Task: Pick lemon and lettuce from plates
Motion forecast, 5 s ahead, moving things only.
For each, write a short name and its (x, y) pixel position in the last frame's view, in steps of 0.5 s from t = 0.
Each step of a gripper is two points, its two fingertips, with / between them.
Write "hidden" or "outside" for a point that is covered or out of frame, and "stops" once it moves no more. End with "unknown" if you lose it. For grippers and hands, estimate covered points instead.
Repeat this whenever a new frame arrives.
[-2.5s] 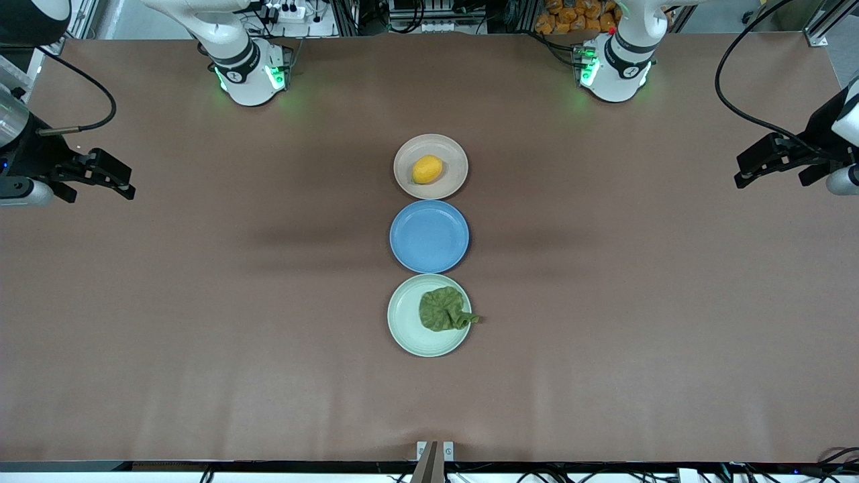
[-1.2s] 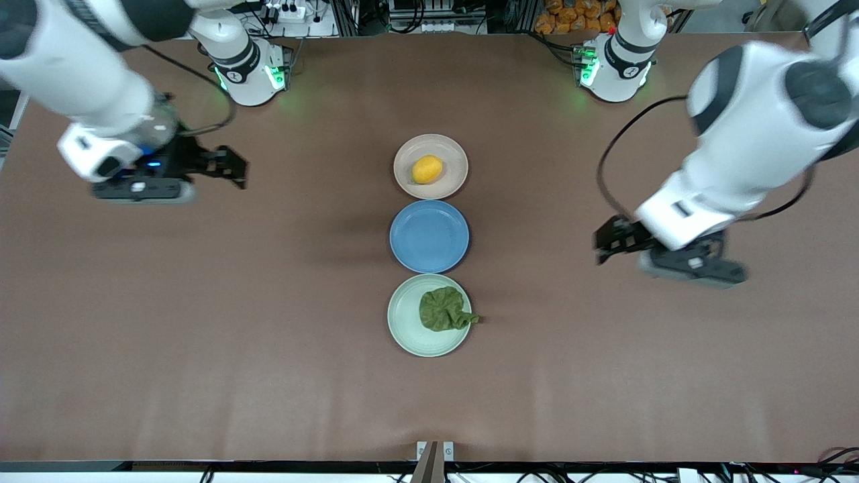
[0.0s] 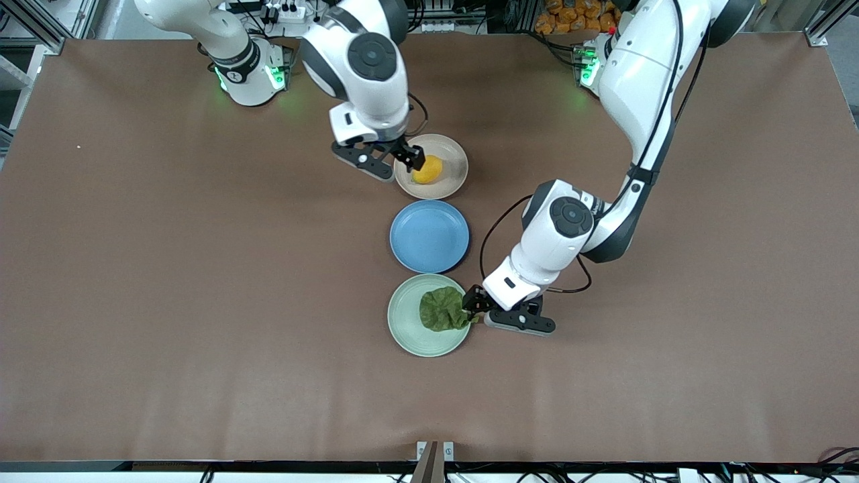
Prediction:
yellow lemon: (427, 169) (427, 169) (427, 169) (427, 169) (427, 169) (427, 169) (427, 169) (420, 173) (377, 190) (307, 218) (260, 236)
green lettuce leaf: (446, 310) (446, 310) (446, 310) (446, 310) (446, 310) (447, 310) (446, 310) (442, 317) (475, 309) (554, 293) (596, 284)
robot's left gripper: (469, 319)/(507, 326) (468, 316)/(501, 320) (458, 311)/(485, 314) (462, 314)/(481, 315) (465, 315)/(477, 315) (470, 316)/(471, 316) (465, 316)/(466, 316) (451, 315)/(451, 315) (487, 305)/(488, 305) (593, 290)/(594, 290) (619, 285)/(619, 285)
robot's right gripper: (374, 150)/(409, 168) (397, 154)/(426, 176) (407, 159)/(434, 179) (412, 161)/(438, 180) (412, 163)/(438, 182) (412, 164)/(438, 183) (417, 168)/(435, 181) (411, 172)/(430, 184) (370, 184)/(393, 192) (299, 223)/(325, 225) (241, 243)/(265, 242)

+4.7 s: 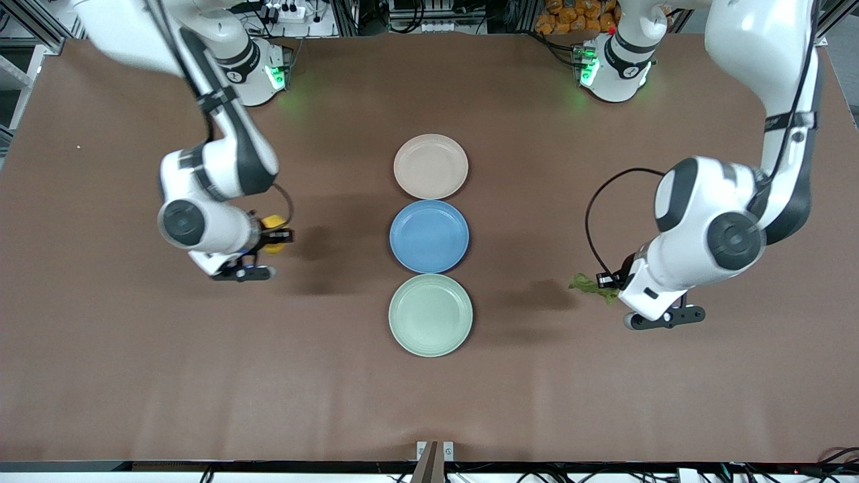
yellow lemon: (274, 232) (248, 239) (239, 244) stops
green lettuce leaf: (592, 286) (599, 282) (603, 297) (627, 344) (631, 346) stops
robot's left gripper: (611, 285)/(611, 285) (622, 285)/(623, 285) (627, 299)/(643, 296) (649, 315)/(692, 307) (653, 309)/(699, 301) (681, 272)/(735, 265) (701, 226)/(760, 220) (701, 201)/(757, 196) (704, 198)/(760, 196) stops
robot's right gripper: (262, 238)/(287, 238) (238, 246)/(262, 244) (228, 250)/(251, 247) (222, 251)/(253, 246) (203, 249)/(239, 243) (149, 245)/(190, 240) (106, 220)/(153, 213) (74, 198)/(127, 191) (57, 189)/(113, 182) stops

